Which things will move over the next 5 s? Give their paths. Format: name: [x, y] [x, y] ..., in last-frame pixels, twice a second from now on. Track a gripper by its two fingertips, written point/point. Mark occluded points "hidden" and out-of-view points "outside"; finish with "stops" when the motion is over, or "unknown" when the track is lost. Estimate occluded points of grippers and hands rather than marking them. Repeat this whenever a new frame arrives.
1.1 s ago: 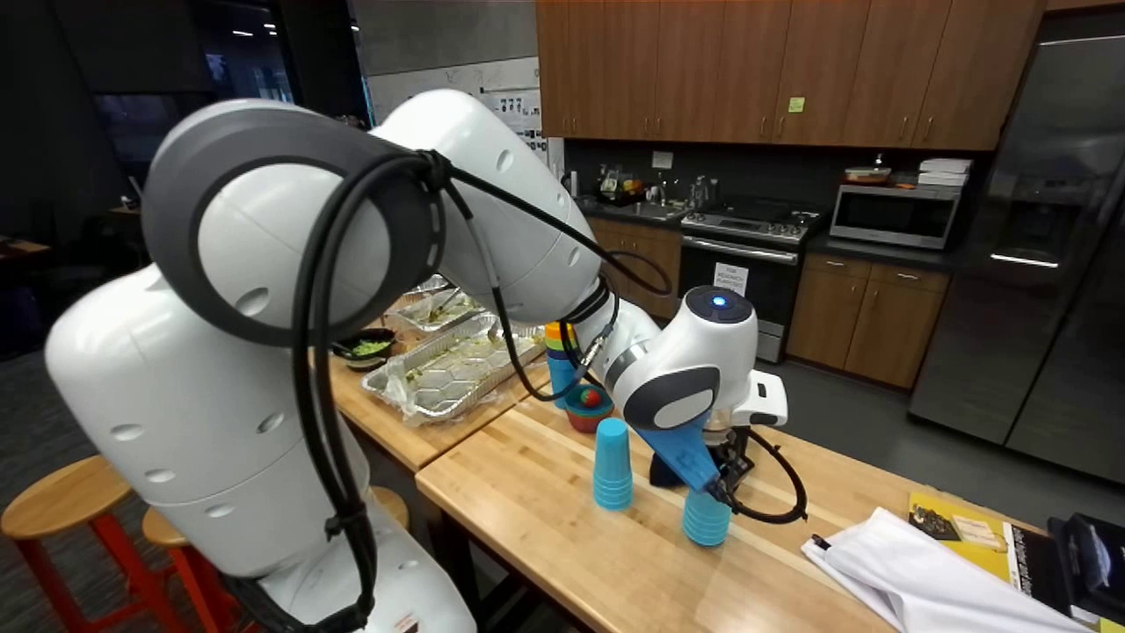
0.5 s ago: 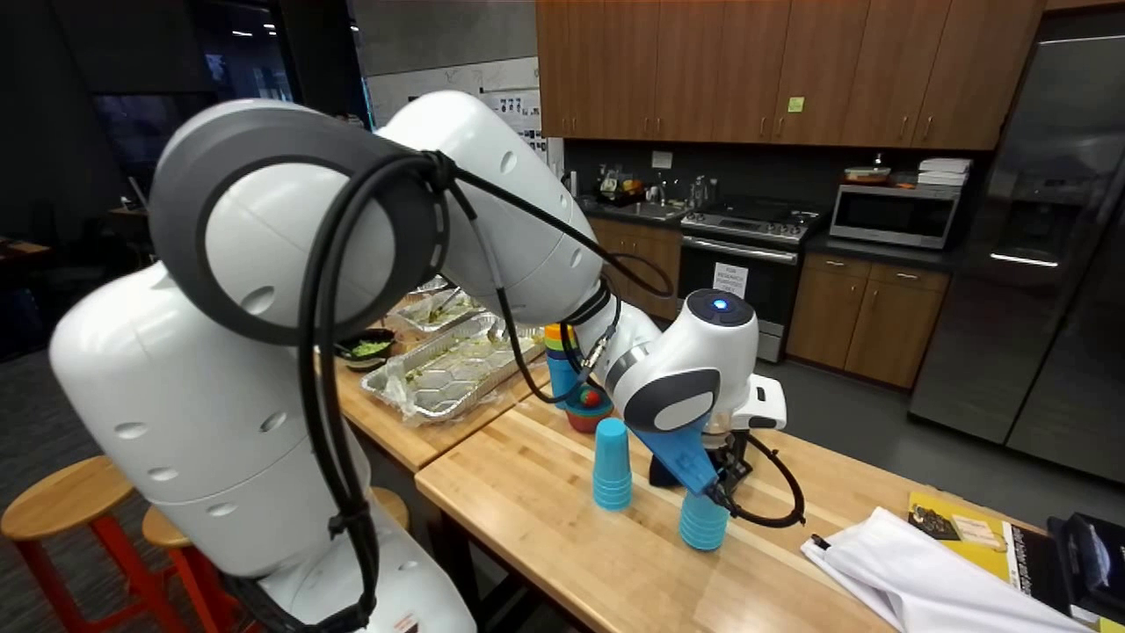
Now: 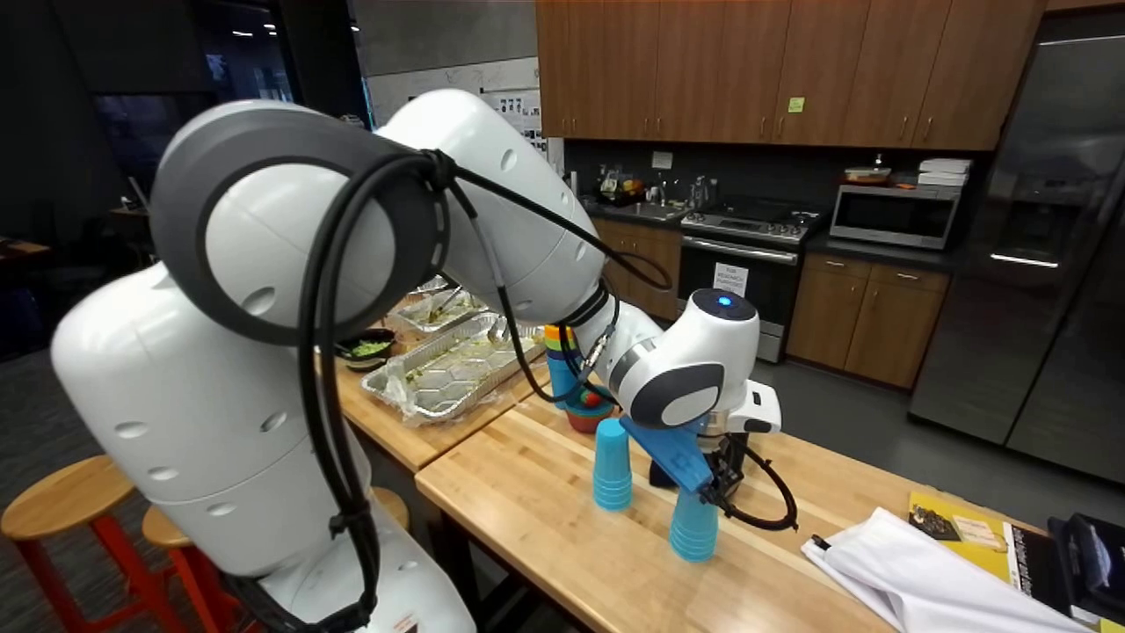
gripper: [705, 499]/[680, 474] [706, 497]/[680, 473] [724, 490]/[697, 469] [707, 496]/[678, 476] [716, 495]/[688, 473] [713, 497]/[685, 474] [728, 488]/[700, 466] [713, 491]/[686, 468] [715, 492]/[687, 469] [750, 480]/[723, 457] [700, 491]/[675, 467]

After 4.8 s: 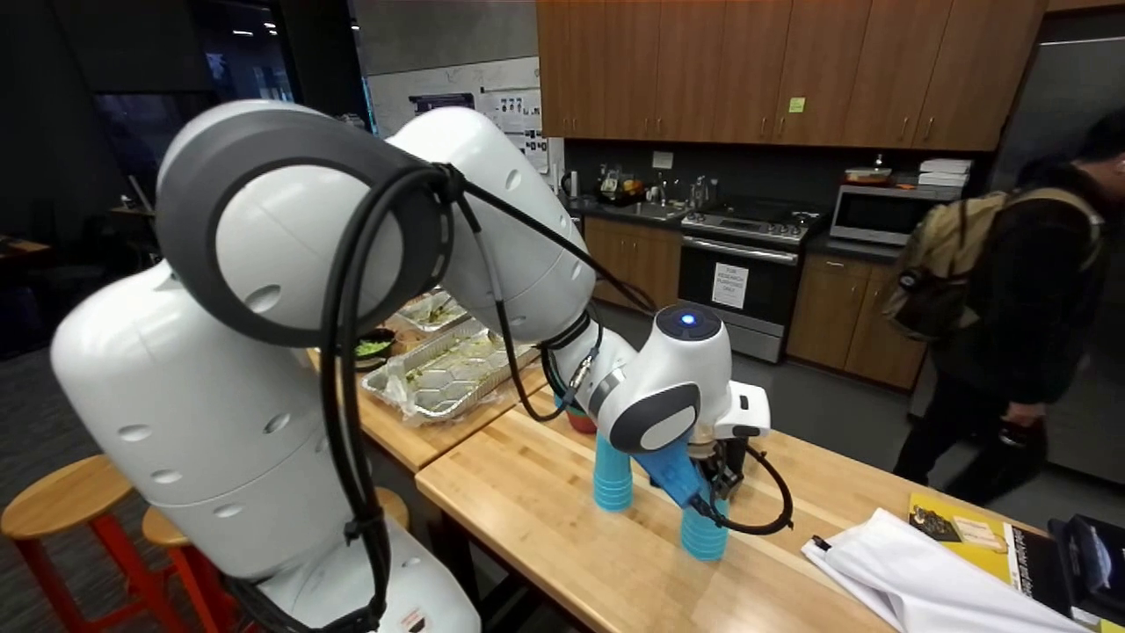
stack of blue cups: [705, 513] [686, 507] [702, 522] [688, 523] [679, 524] [687, 535] [650, 537] [654, 540] [659, 540] stops
gripper: [715, 495]/[690, 471] [694, 494]/[670, 470] [708, 500]/[682, 476] [687, 501]/[660, 478] [686, 501]/[660, 477] [710, 512]/[684, 489] [654, 518]/[628, 491] [672, 507]/[647, 479] [682, 499]/[657, 472] [698, 481]/[672, 455] [699, 488]/[673, 461]

